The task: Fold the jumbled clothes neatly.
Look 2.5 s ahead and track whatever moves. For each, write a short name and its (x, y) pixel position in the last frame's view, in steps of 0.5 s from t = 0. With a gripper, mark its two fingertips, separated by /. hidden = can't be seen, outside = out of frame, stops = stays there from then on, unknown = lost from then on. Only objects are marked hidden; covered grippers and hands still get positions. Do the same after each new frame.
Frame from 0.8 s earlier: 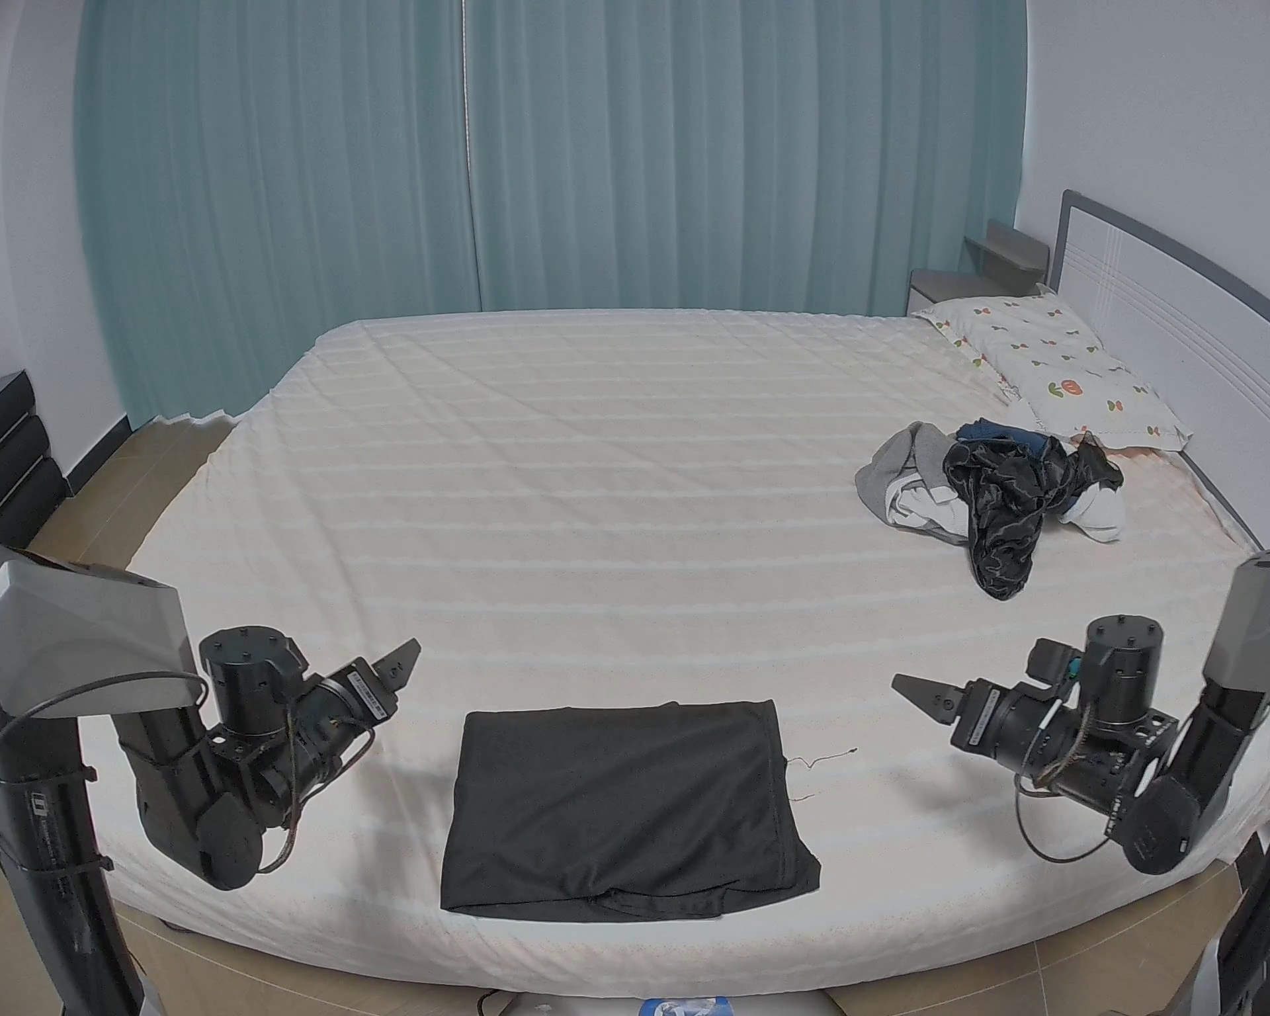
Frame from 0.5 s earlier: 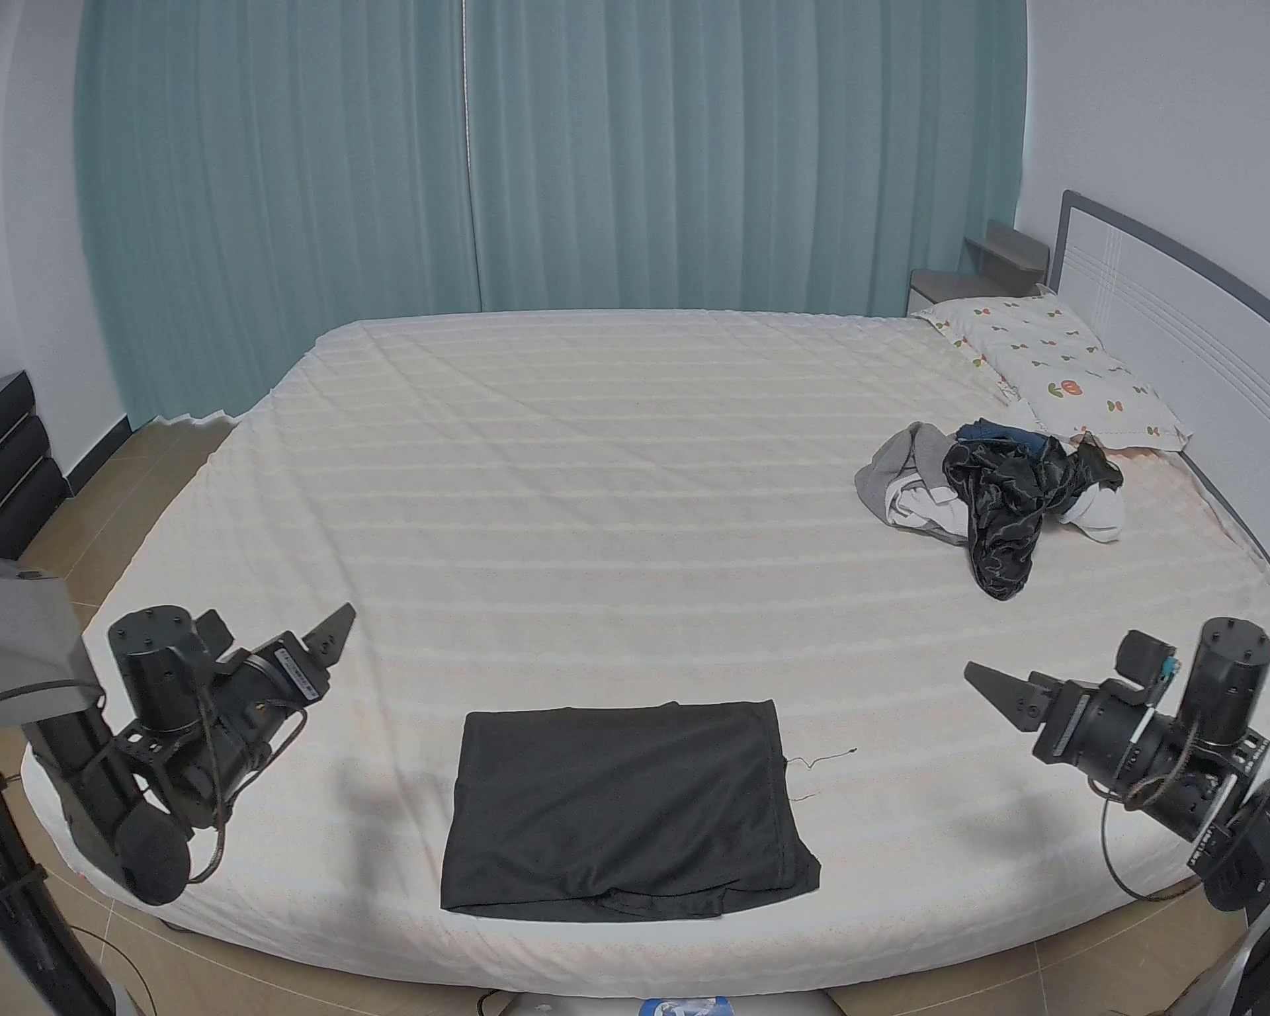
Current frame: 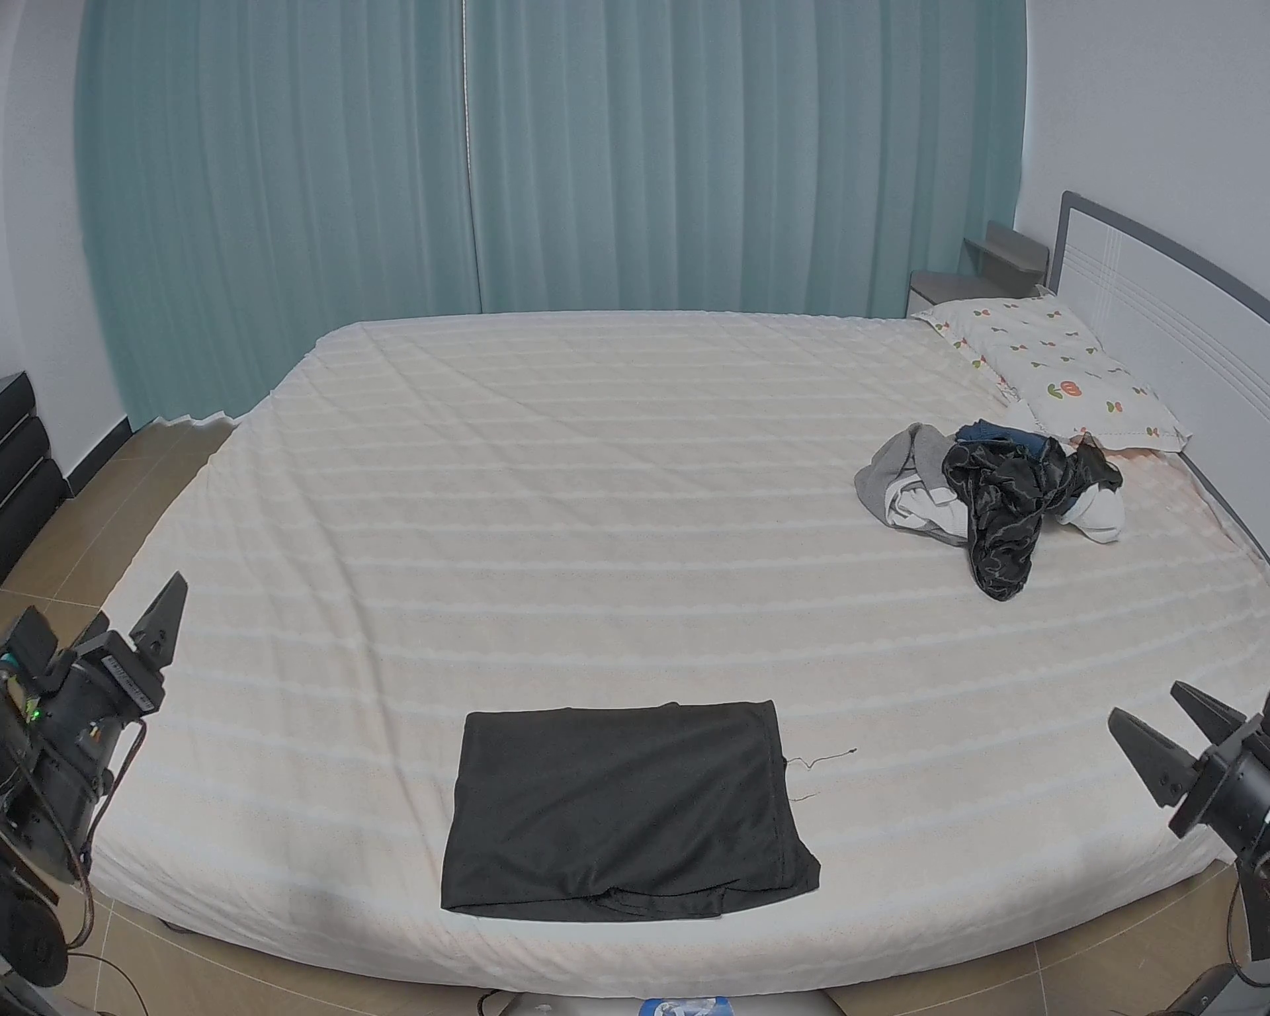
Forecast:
robot's left gripper: (96, 621)/(170, 585) (11, 734)/(84, 724) outside/(69, 816) (32, 828)/(114, 864) (62, 846)/(153, 897) (63, 846)/(154, 898)
robot's right gripper: (1128, 713)/(1185, 688) (1173, 844)/(1236, 799) (1204, 847)/outside (1191, 858)/(1260, 809) stops

